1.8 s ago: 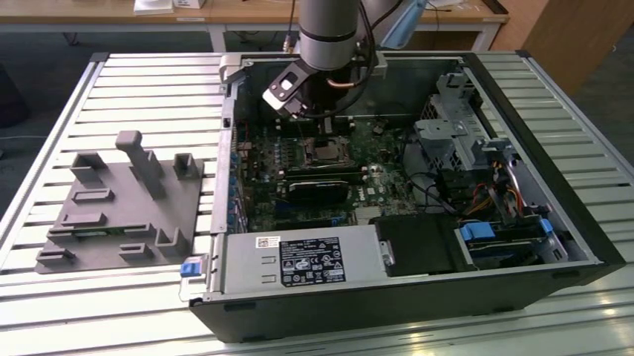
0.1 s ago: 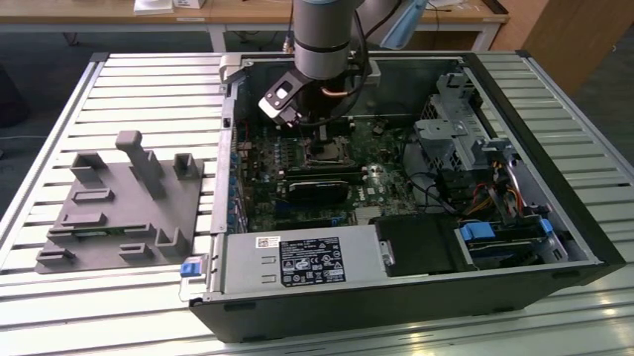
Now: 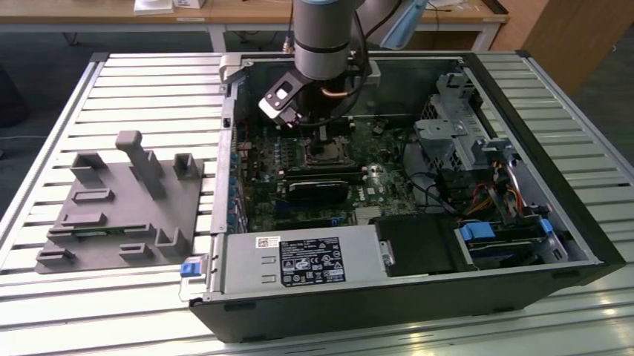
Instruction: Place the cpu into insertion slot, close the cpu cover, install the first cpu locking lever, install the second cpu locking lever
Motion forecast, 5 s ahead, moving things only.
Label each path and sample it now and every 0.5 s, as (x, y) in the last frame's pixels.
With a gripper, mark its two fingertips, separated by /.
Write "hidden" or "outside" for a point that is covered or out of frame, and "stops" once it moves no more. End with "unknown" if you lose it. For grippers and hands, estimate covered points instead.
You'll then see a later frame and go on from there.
gripper: (316, 157)/(316, 157) (317, 157)/(317, 157) (318, 157)/(318, 157) (319, 155)/(319, 155) (320, 154)/(320, 154) (324, 154)/(324, 154) (325, 154)/(325, 154) (325, 154)/(325, 154) (325, 153)/(325, 153) (326, 151)/(326, 151) (326, 147)/(326, 147)

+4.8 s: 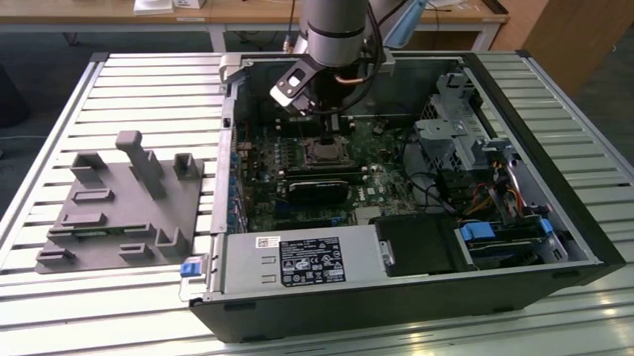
gripper: (326, 149)/(326, 149) (326, 143)/(326, 143) (327, 134)/(327, 134) (328, 126)/(328, 126) stops

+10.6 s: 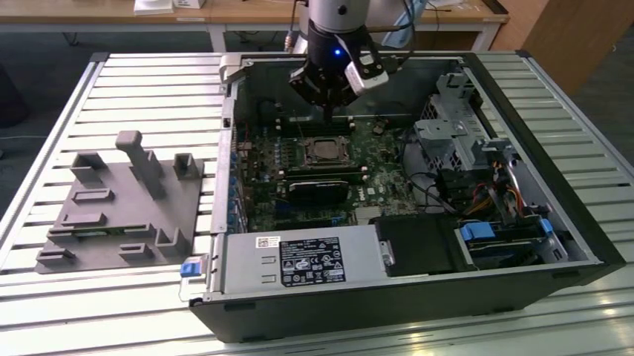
gripper: (326, 127)/(326, 127) (324, 125)/(324, 125) (319, 126)/(318, 126) (312, 127)/(312, 127) (309, 128)/(308, 128) (304, 129)/(304, 129) (301, 129)/(301, 129) (297, 130)/(297, 130) (295, 131)/(294, 131) (292, 130)/(292, 130) (290, 128)/(289, 128)

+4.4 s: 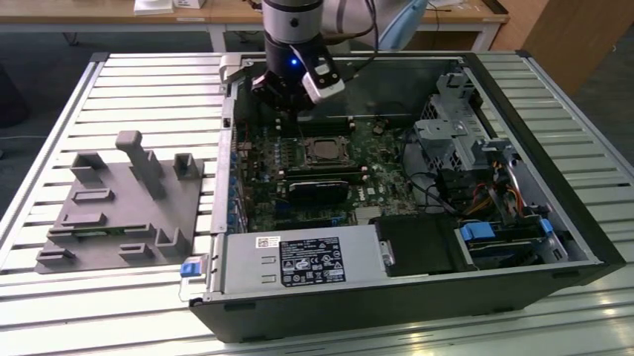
thin metal CPU locking lever: (301, 130) (302, 129) (302, 129) (302, 128) (303, 128) (308, 128) (315, 130) (321, 131) stops
gripper: (293, 130)/(292, 130) (290, 128)/(290, 128) (289, 126)/(288, 126) (289, 125)/(289, 125) (295, 125)/(294, 125) (305, 124)/(305, 124) (313, 124)/(312, 124) (312, 123)/(312, 123) (314, 125)/(313, 125) stops

